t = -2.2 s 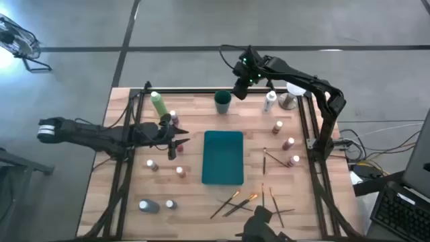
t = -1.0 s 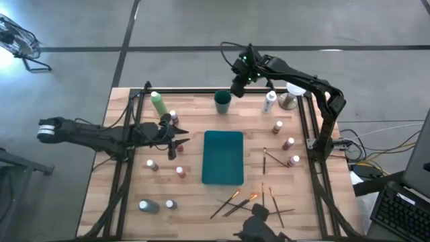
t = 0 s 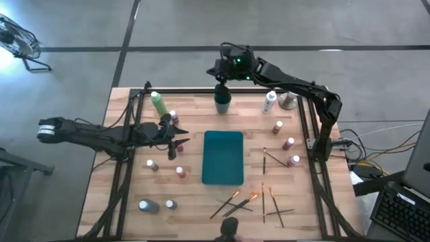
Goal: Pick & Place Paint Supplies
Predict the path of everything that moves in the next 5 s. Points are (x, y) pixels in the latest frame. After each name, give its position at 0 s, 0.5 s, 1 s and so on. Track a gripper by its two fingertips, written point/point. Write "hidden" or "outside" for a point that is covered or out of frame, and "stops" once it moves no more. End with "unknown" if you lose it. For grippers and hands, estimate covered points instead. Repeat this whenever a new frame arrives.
robot's right gripper: (207, 71)/(207, 71) (225, 79)/(225, 79) (234, 103)/(234, 103) (258, 125)/(258, 123) (259, 143)/(260, 135) (258, 150)/(259, 145) (258, 149)/(258, 145) (258, 151)/(260, 145) (258, 151)/(259, 146) stops

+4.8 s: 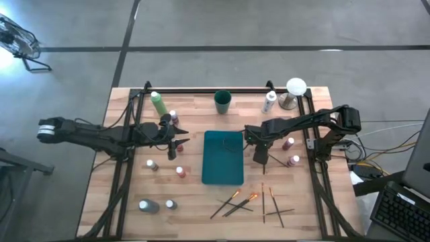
thin dark paintbrush: (277, 159) (277, 159) (276, 159) hidden hidden hidden (223, 85) (222, 90) (220, 94) (219, 97) (220, 98)
robot's right gripper: (259, 151)/(259, 148) (259, 149)/(259, 149) (258, 149)/(258, 149) (255, 139)/(255, 139) (229, 108)/(229, 108) (216, 79)/(216, 79) (224, 74)/(224, 74) (219, 79)/(219, 79) (216, 86)/(216, 86) (215, 88)/(215, 88) (217, 91)/(217, 91)

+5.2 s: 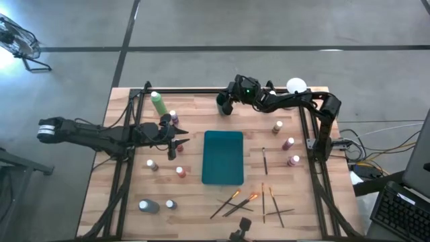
robot's right gripper: (217, 91)/(217, 91) (217, 91)/(217, 91) (216, 93)/(218, 89) (214, 93)/(217, 86) (216, 90)/(220, 81) (217, 86)/(221, 78) (218, 86)/(220, 79) (219, 107)/(219, 104) (230, 130)/(230, 130) (241, 150)/(241, 150) (237, 154)/(237, 154)

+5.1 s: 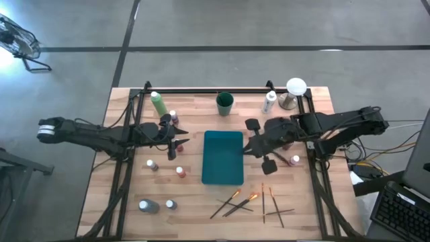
robot's right gripper: (240, 155)/(240, 155) (248, 175)/(248, 175) (258, 194)/(258, 194) (259, 211)/(258, 206) (255, 229)/(254, 220) (255, 226)/(255, 217) (259, 220)/(258, 211) (259, 219)/(258, 213) (260, 219)/(260, 216) (261, 219)/(261, 219) (261, 212)/(261, 212)

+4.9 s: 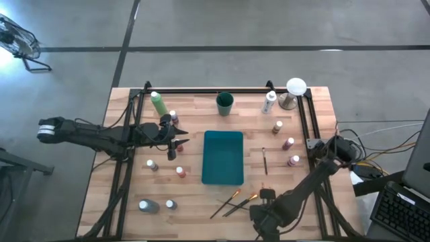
thin dark paintbrush: hidden hidden (219, 134) (221, 120) (223, 106) (225, 91) (223, 96) (222, 99) stops
robot's right gripper: (262, 216)/(262, 216) (237, 176)/(237, 176) (213, 126)/(213, 126) (222, 97)/(222, 97) (227, 88)/(227, 88) (224, 81)/(224, 81) (220, 86)/(220, 86) (218, 92)/(218, 92) (219, 94)/(219, 94) stops

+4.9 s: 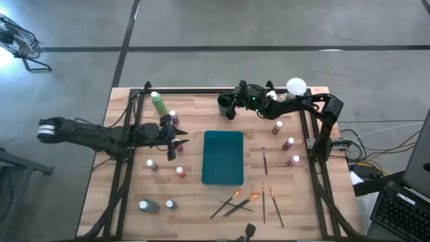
robot's left gripper: (188, 133)/(189, 140) (188, 133)/(189, 140) (188, 133)/(189, 140) (188, 133)/(189, 140) (188, 133)/(189, 140) (188, 133)/(189, 139) (190, 149)/(190, 156) (206, 180)/(204, 188) (213, 192)/(210, 199) (215, 197)/(212, 203) (219, 196)/(215, 202)
robot's right gripper: (220, 95)/(220, 95) (219, 96)/(220, 93) (228, 89)/(229, 83) (260, 103)/(260, 102) (271, 104)/(271, 104) (282, 91)/(282, 91) (278, 91)/(278, 91) (275, 95)/(275, 95) (275, 93)/(275, 93) (275, 93)/(275, 93) (271, 94)/(271, 94)

